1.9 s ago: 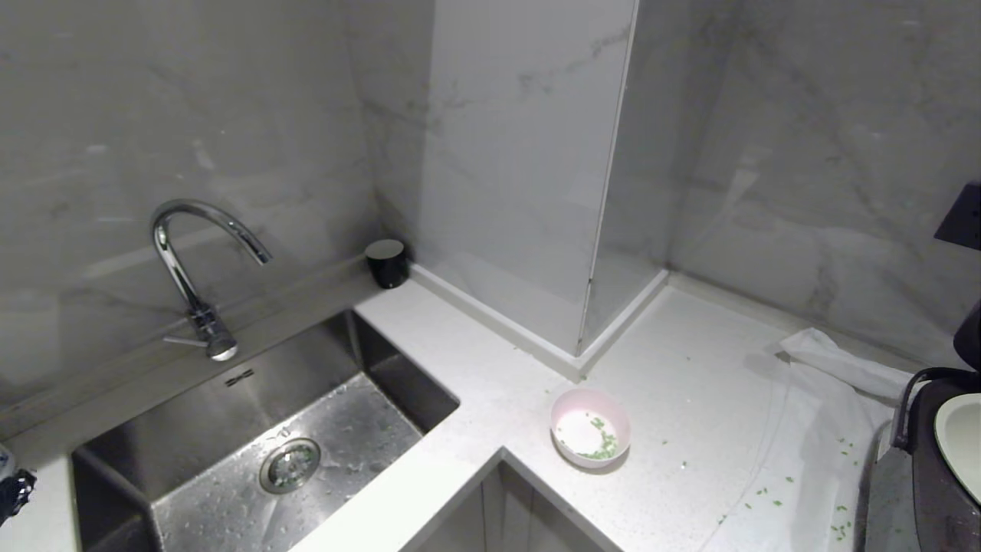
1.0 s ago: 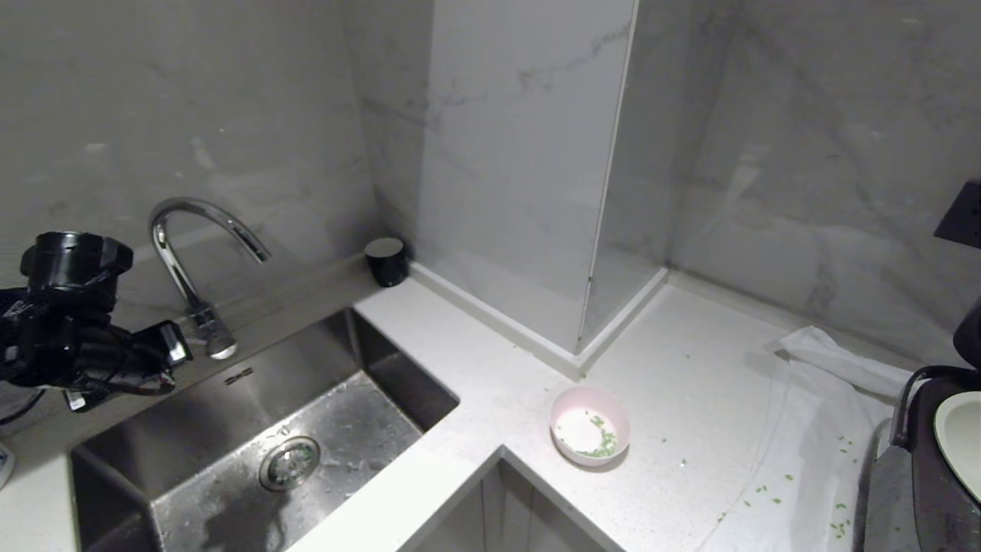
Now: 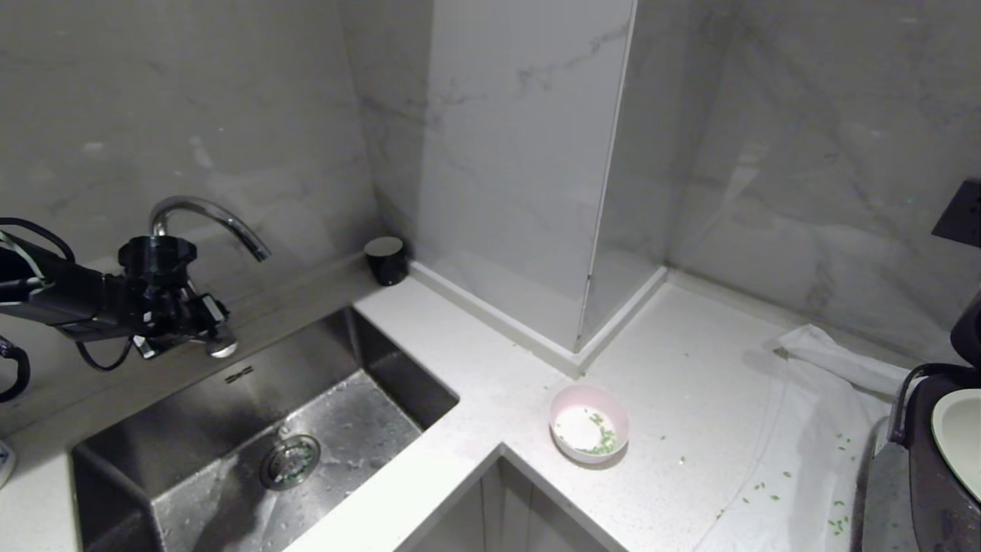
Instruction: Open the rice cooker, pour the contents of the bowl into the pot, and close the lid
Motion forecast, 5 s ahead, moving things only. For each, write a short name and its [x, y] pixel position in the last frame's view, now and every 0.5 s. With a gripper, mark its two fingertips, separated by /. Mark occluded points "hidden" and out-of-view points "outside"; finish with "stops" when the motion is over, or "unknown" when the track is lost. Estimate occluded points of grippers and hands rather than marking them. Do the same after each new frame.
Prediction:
robot's left gripper: [165, 345]/[221, 317] [153, 349]/[213, 317] [160, 341]/[190, 325] [169, 333]/[177, 329] [170, 335]/[178, 330] [170, 335]/[179, 331] [172, 338]/[180, 334] [170, 339]/[179, 334] [152, 345]/[195, 323] [147, 359]/[208, 330] [193, 390]/[262, 359]

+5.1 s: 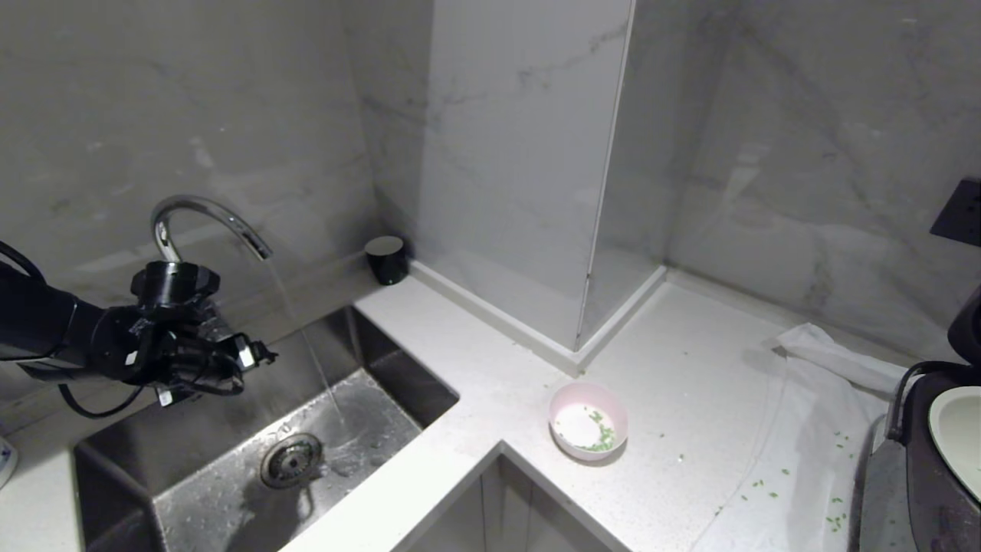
robot's left gripper: [201, 391]/[270, 360] [321, 369]/[388, 357] [426, 338]/[489, 335] [492, 357]/[556, 361] [528, 402]/[594, 417] [520, 417]/[585, 435] [504, 418]/[567, 435] [489, 418]/[553, 435] [496, 412]/[560, 429] [515, 421]/[553, 432] [538, 427]/[541, 428]

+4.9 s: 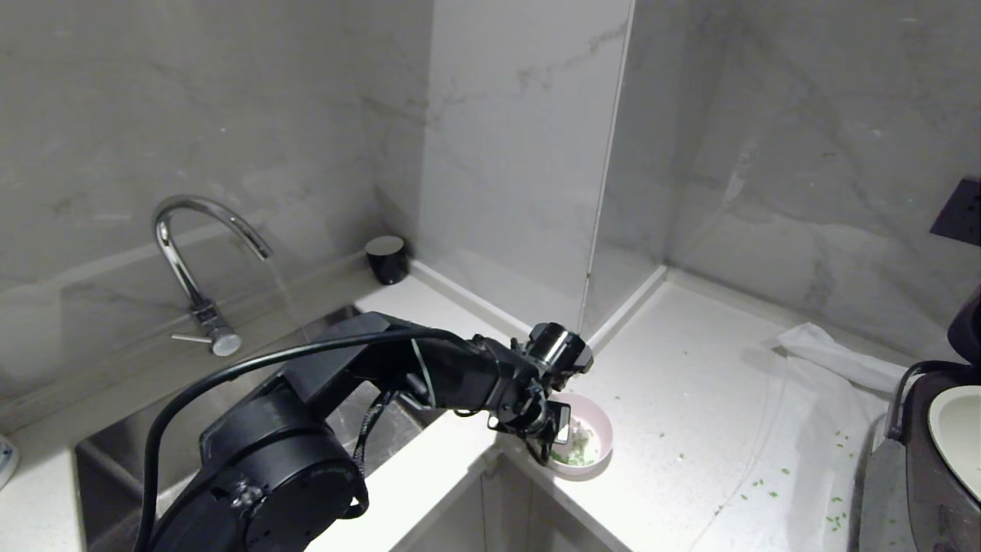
pink bowl: [573, 434] [563, 433] [505, 429] [425, 416] [342, 397] [306, 377] [310, 358] [308, 352] [305, 348] stops
robot's left gripper: [536, 426]/[539, 427] [529, 425]/[532, 426] [474, 422]/[476, 422] [388, 412]/[391, 411] [309, 405]/[312, 404] [275, 386]/[278, 385] [280, 367]/[283, 366] [283, 359]/[286, 357] [277, 356]/[279, 355] stops

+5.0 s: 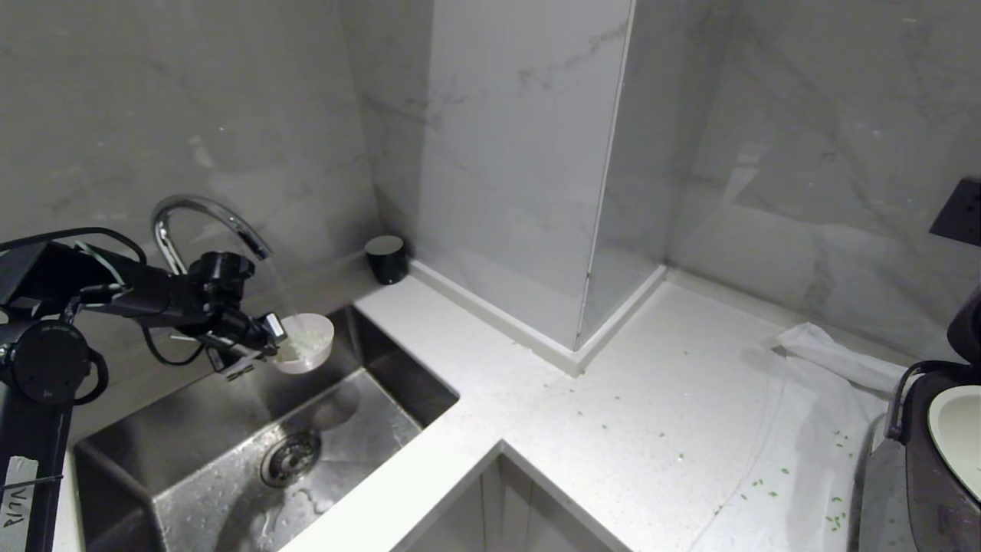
pink bowl: [300, 343] [300, 343] [302, 345] [313, 349] [355, 348] [396, 346] [440, 346] [479, 362] [508, 386] [520, 400] [520, 400]
robot's left gripper: [273, 354]/[275, 353] [274, 354]/[276, 353] [274, 354]/[276, 353] [280, 363]/[282, 361] [302, 368]/[304, 367] [354, 361]/[356, 360] [411, 344]/[413, 343] [457, 362]/[459, 362] [479, 385]/[482, 385] [492, 399]/[494, 399] [478, 393]/[510, 385]

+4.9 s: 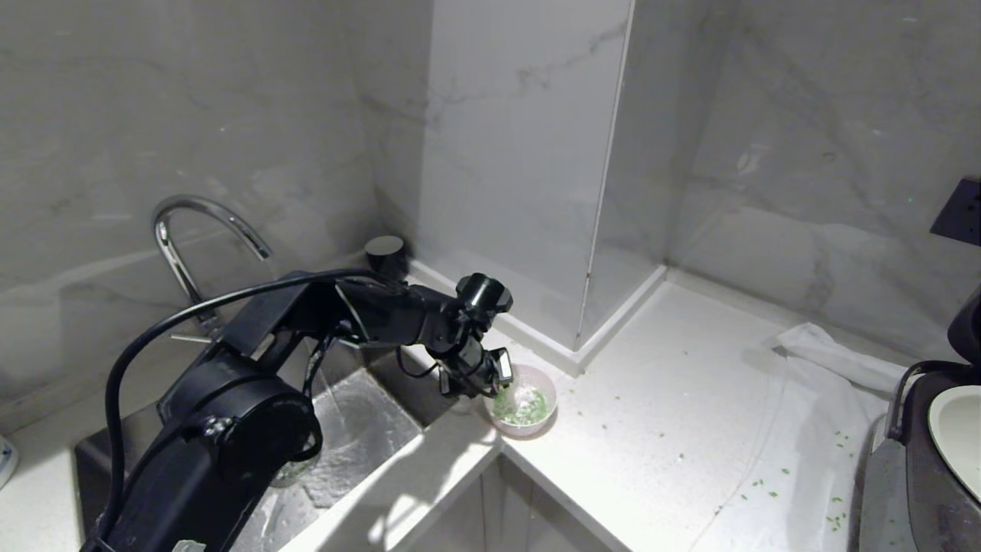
robot's left gripper: [480, 393]/[509, 386] [444, 383]/[492, 368] [349, 396]/[413, 371] [209, 407]/[278, 369] [182, 385]/[211, 367] [203, 360]/[205, 358] [206, 348]/[208, 347] [191, 341]/[193, 340] [177, 334]/[179, 333] [188, 342]/[190, 341] [239, 342]/[241, 340]

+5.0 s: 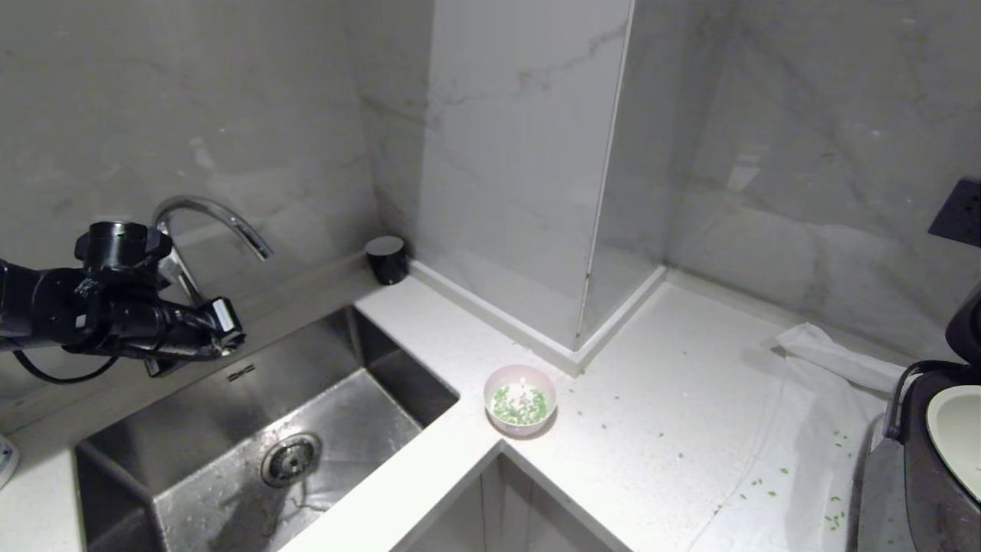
pink bowl: [520, 400] [520, 400] [520, 400] [520, 400] [520, 400] [520, 400] [520, 400] [520, 400] [520, 400] [445, 407] [287, 450]
chrome faucet handle: [212, 340] [212, 340] [212, 340] [212, 340] [212, 340] [212, 340] [212, 340] [212, 340] [212, 340] [104, 378] hidden
robot's left gripper: [239, 342]/[241, 340] [239, 312]/[241, 311] [149, 297]/[152, 296] [50, 311]/[54, 311] outside outside outside outside stops

